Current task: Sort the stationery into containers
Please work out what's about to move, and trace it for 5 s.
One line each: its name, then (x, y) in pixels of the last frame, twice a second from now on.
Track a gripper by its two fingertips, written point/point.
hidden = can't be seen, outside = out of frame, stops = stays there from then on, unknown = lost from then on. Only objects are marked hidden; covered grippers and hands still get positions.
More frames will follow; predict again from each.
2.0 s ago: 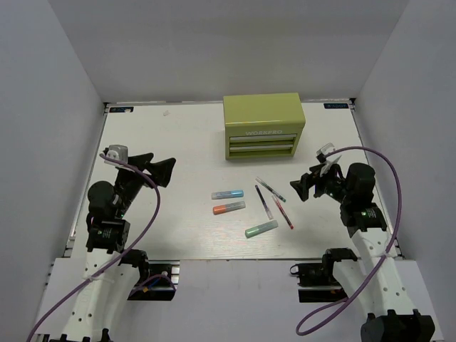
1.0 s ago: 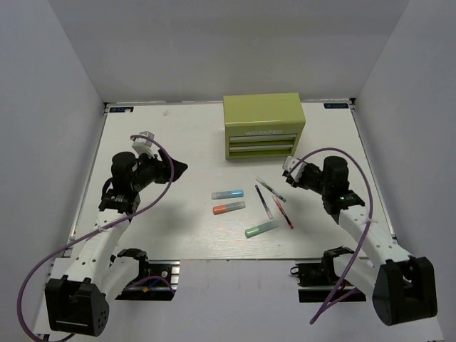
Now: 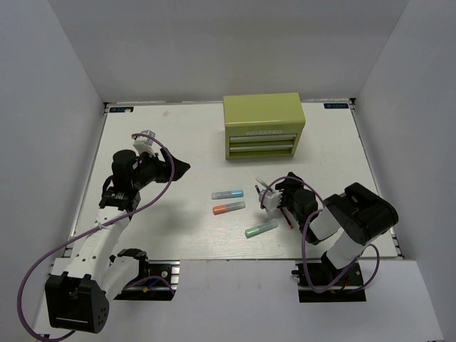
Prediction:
robot's left gripper: (175, 165)/(189, 165) (175, 166)/(190, 165) (181, 166)/(195, 167) (185, 159)/(196, 155) (212, 143)/(219, 138) (242, 154)/(246, 150) (240, 151)/(246, 143) (240, 147)/(245, 140) (242, 141)/(246, 135) stops
robot's right gripper: (287, 181)/(289, 172) (288, 169)/(292, 161) (289, 150)/(298, 143) (303, 136)/(313, 128) (303, 114)/(316, 104) (290, 98)/(290, 98) (273, 106)/(278, 102) (270, 111)/(275, 107) (272, 111)/(277, 106) (273, 110)/(278, 106) (272, 115)/(276, 110)

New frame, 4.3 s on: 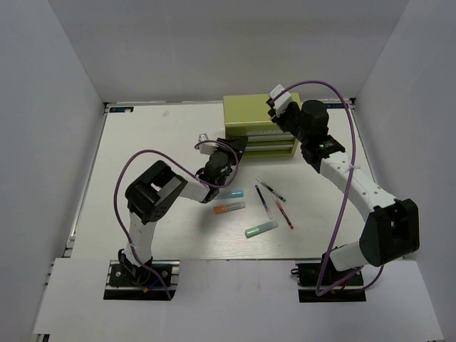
robot's left gripper: (243, 143)/(246, 137) (244, 142)/(247, 136) (245, 141)/(247, 136) (245, 140)/(246, 135) (246, 136)/(246, 135) (246, 136)/(247, 135) (246, 137)/(246, 136) (243, 148)/(243, 148) (244, 149)/(246, 147) (248, 140)/(251, 136) (247, 140)/(250, 137)
robot's right gripper: (273, 110)/(278, 105) (273, 112)/(277, 108) (271, 124)/(275, 120) (271, 124)/(275, 119) (271, 125)/(275, 120) (268, 129)/(277, 119) (269, 128)/(277, 117) stops

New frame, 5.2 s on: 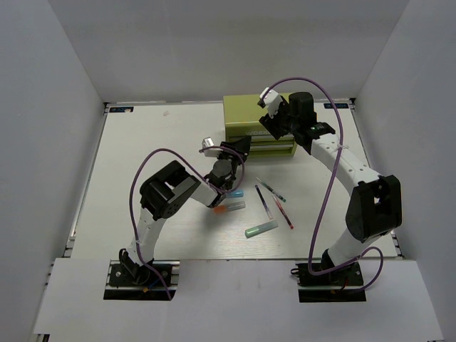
robot's left gripper: (247, 140)/(250, 136) (246, 139)/(248, 136) (245, 140)/(247, 137) (245, 140)/(248, 135) (248, 135)/(248, 134) (247, 135)/(248, 134) (247, 137)/(247, 136) (248, 139)/(248, 138) (249, 146)/(249, 145) (249, 156)/(249, 155) (242, 170)/(247, 161)

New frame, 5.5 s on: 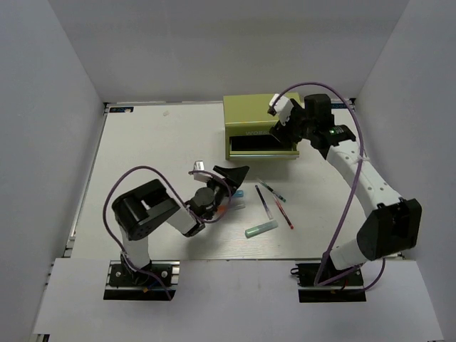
green highlighter: (261, 229) (261, 229) (261, 229) (261, 228) (261, 229) (255, 186) (257, 145) (261, 148) (262, 150) (262, 150) hidden
orange highlighter: (229, 207) (229, 207) (229, 207) (229, 207) (229, 207) (229, 207) (229, 207) (229, 207) (228, 205) (229, 206) (246, 173)
robot's left gripper: (241, 174)/(248, 167) (225, 170)/(237, 167) (195, 200)/(216, 201) (191, 211)/(210, 212) (205, 211)/(218, 216) (213, 208)/(221, 215) (218, 208)/(225, 217) (224, 201)/(232, 209) (229, 201)/(236, 208) (230, 203)/(234, 207) (253, 172)/(256, 177)
robot's right gripper: (277, 137)/(289, 120) (273, 197)/(273, 183) (264, 227)/(260, 211) (264, 229)/(260, 215) (262, 227)/(259, 221) (256, 189)/(256, 183) (260, 145)/(262, 139) (261, 146)/(263, 135) (271, 135)/(272, 133) (277, 140)/(281, 134) (291, 141)/(291, 141)

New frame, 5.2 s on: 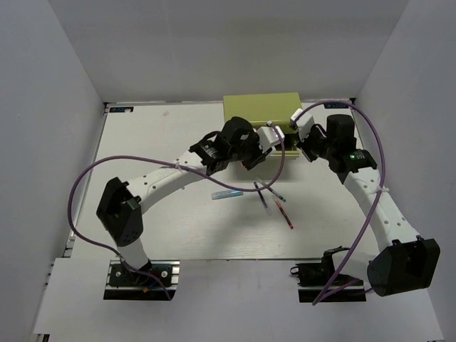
orange highlighter: (254, 158) (256, 149) (256, 143) (262, 141) (262, 141) (262, 141) (262, 141) (262, 141) hidden hidden hidden
blue highlighter: (227, 194) (227, 194) (227, 194) (227, 194) (227, 194) (227, 194) (231, 200) (235, 188) (252, 161) (262, 148) hidden
robot's left gripper: (261, 152)/(264, 158) (262, 137)/(264, 142) (259, 128)/(266, 141) (217, 126)/(240, 138) (176, 204)/(196, 200) (173, 211)/(192, 203) (175, 211)/(195, 204) (183, 204)/(202, 201) (190, 204)/(208, 202) stops
robot's right gripper: (297, 144)/(297, 144) (301, 151)/(301, 151) (292, 163)/(297, 155) (274, 188)/(277, 167) (243, 199)/(241, 184) (234, 202)/(231, 187) (233, 198)/(232, 193) (240, 193)/(239, 187) (257, 155)/(259, 149) (263, 147)/(266, 137) (257, 155)/(257, 155)

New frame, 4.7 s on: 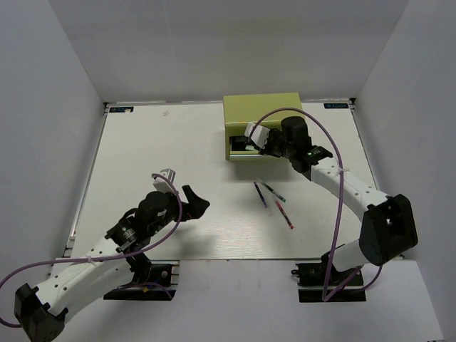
robot's left gripper: (190, 204)/(208, 202) (190, 205)/(209, 203) (191, 202)/(210, 201) (200, 195)/(217, 192) (220, 178)/(227, 175) (235, 161)/(238, 157) (241, 151)/(245, 146) (242, 150)/(246, 144) (244, 148)/(247, 143) (245, 146)/(246, 143) (245, 155)/(246, 152)
robot's right gripper: (263, 142)/(264, 137) (254, 162)/(254, 162) (257, 157)/(257, 157) (260, 142)/(260, 142) (263, 139)/(263, 139) (272, 122)/(274, 119) (279, 126)/(282, 123) (276, 125)/(279, 121) (274, 118)/(277, 114) (269, 129)/(272, 125) (269, 134)/(272, 130)

